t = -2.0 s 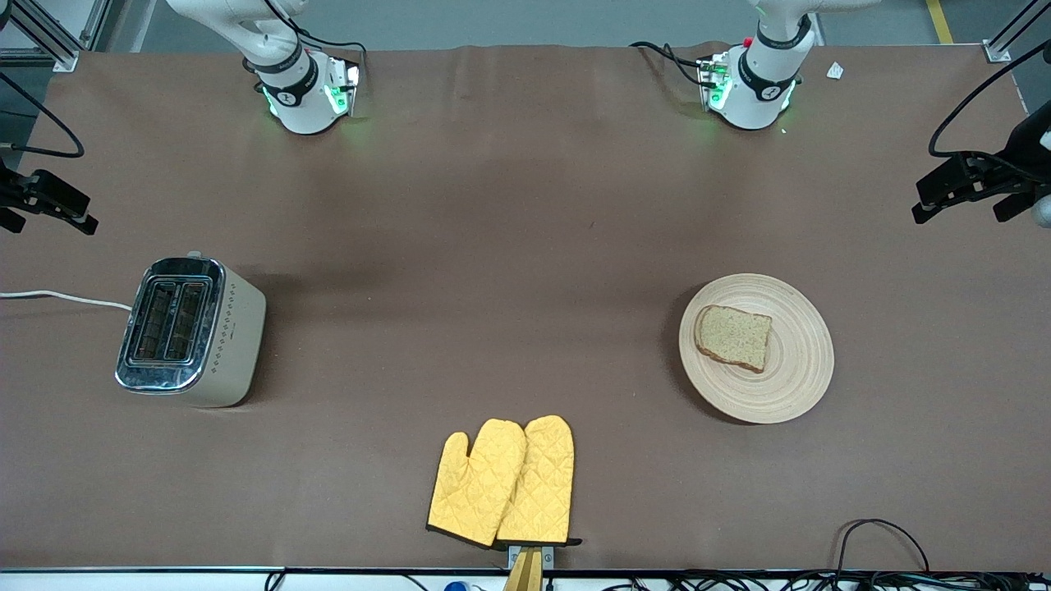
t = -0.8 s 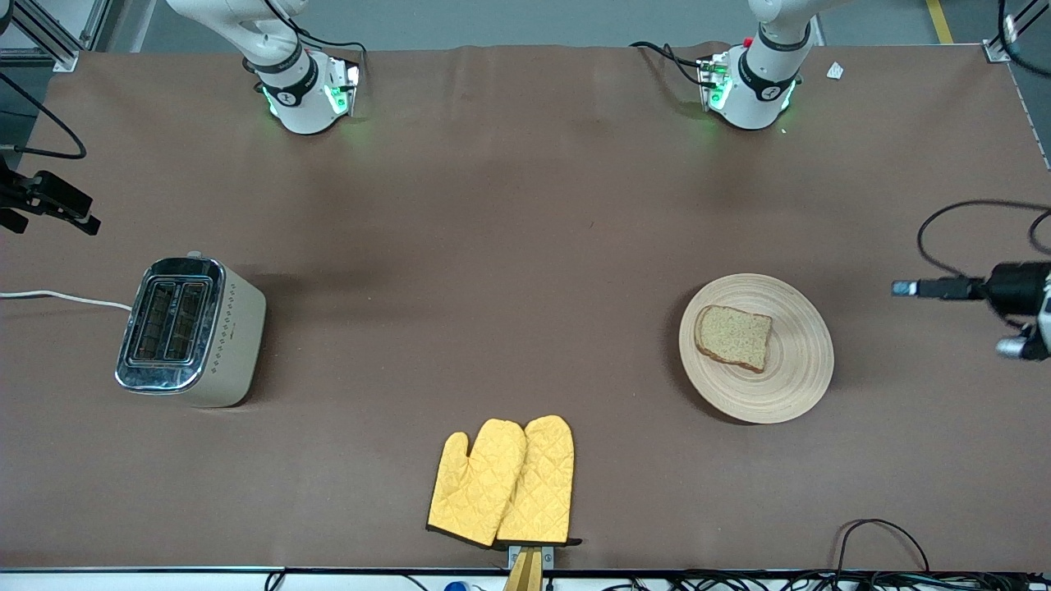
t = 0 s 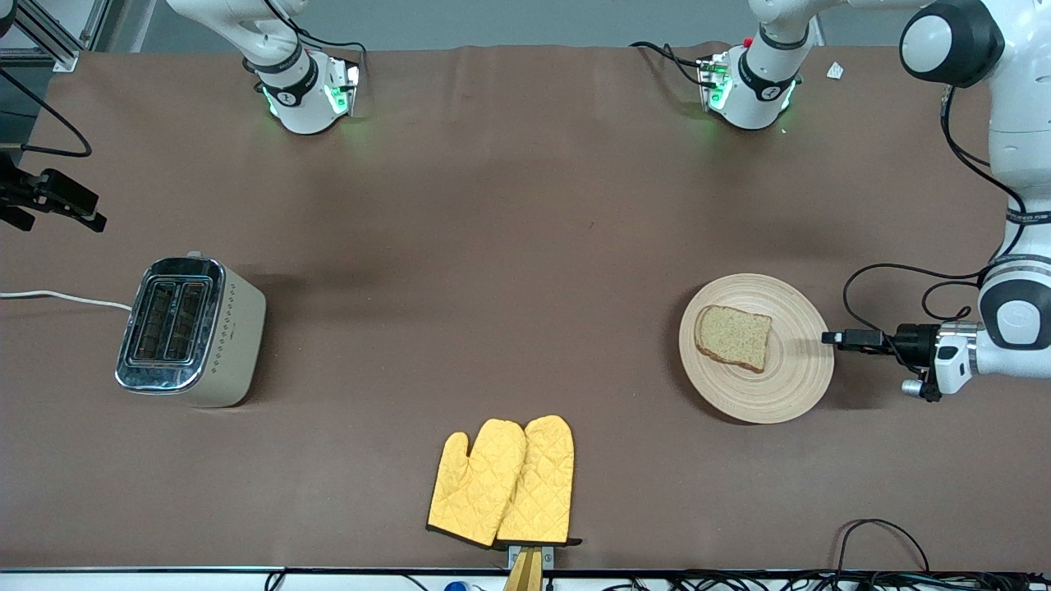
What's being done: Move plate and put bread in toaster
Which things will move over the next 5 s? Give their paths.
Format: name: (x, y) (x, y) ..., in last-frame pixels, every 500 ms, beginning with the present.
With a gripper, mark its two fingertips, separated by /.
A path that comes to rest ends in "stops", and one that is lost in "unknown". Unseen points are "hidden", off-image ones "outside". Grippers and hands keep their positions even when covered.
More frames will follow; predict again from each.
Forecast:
round wooden plate: (757, 348) (753, 348) (698, 338) (618, 329) (463, 323) (415, 324) stops
slice of bread: (734, 337) (730, 336) (679, 324) (602, 315) (448, 312) (403, 313) stops
robot's left gripper: (823, 338)/(839, 345) (813, 343)/(818, 348) (810, 349)/(812, 351) (667, 339)/(669, 341) (499, 327)/(502, 329) (471, 324)/(475, 326) (535, 353)/(551, 360) (682, 365)/(704, 380) (779, 361)/(819, 383) (860, 303)/(921, 320) (913, 215)/(992, 226)
robot's right gripper: (34, 225)/(100, 226) (41, 225)/(106, 225) (51, 216)/(115, 215) (44, 219)/(109, 217) (40, 221)/(107, 219) (148, 289)/(198, 290) (262, 323)/(306, 333) (317, 316)/(357, 330) (338, 298)/(378, 310) (351, 295)/(386, 305) (353, 297)/(385, 306)

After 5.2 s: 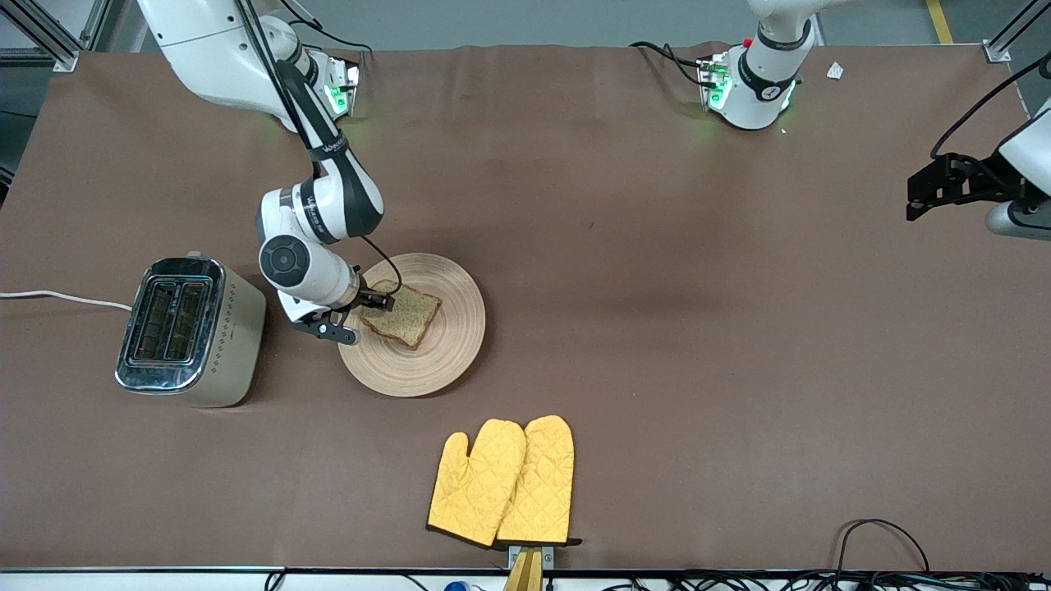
slice of bread: (401, 314) (400, 314) (379, 316) (357, 317) (345, 318) hidden hidden hidden (163, 318) hidden (174, 327)
robot's left gripper: (912, 214)/(990, 224) (885, 211)/(963, 222) (906, 214)/(983, 222) (940, 237)/(1014, 237) (922, 227)/(995, 227) stops
robot's right gripper: (354, 296)/(385, 305) (357, 297)/(383, 304) (369, 299)/(379, 302) (362, 295)/(364, 296) (262, 306)/(266, 306) (155, 308)/(159, 308) (107, 297)/(111, 297) (111, 306)/(115, 306) (133, 325)/(150, 324) (97, 307)/(167, 314) (86, 274)/(164, 288)

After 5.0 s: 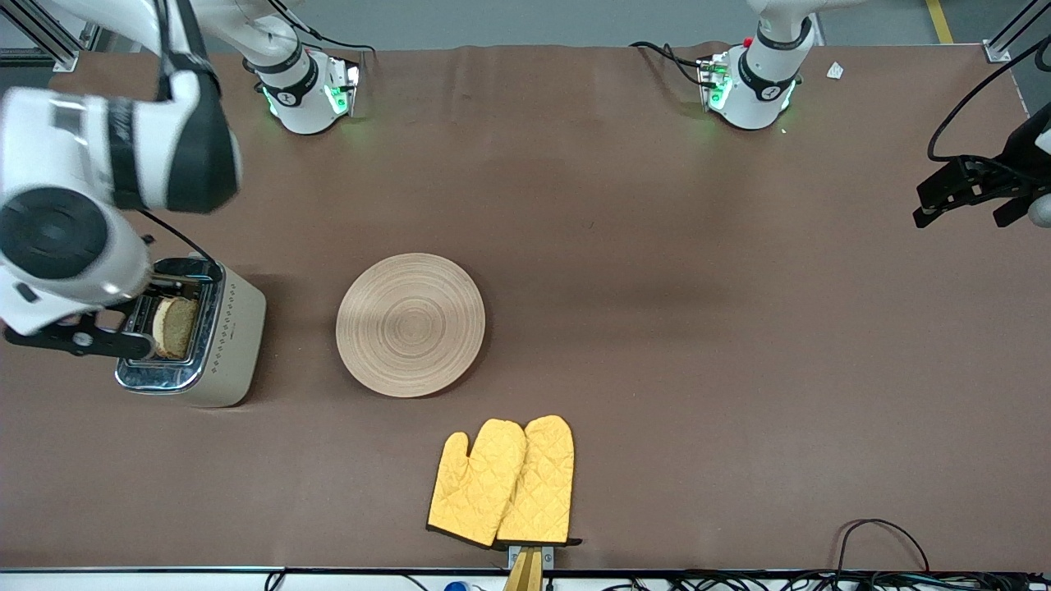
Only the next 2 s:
robot's right gripper: (88, 276)/(166, 290) (40, 242)/(112, 260) (48, 241)/(114, 253) (10, 251)/(78, 257) (21, 254)/(89, 257)

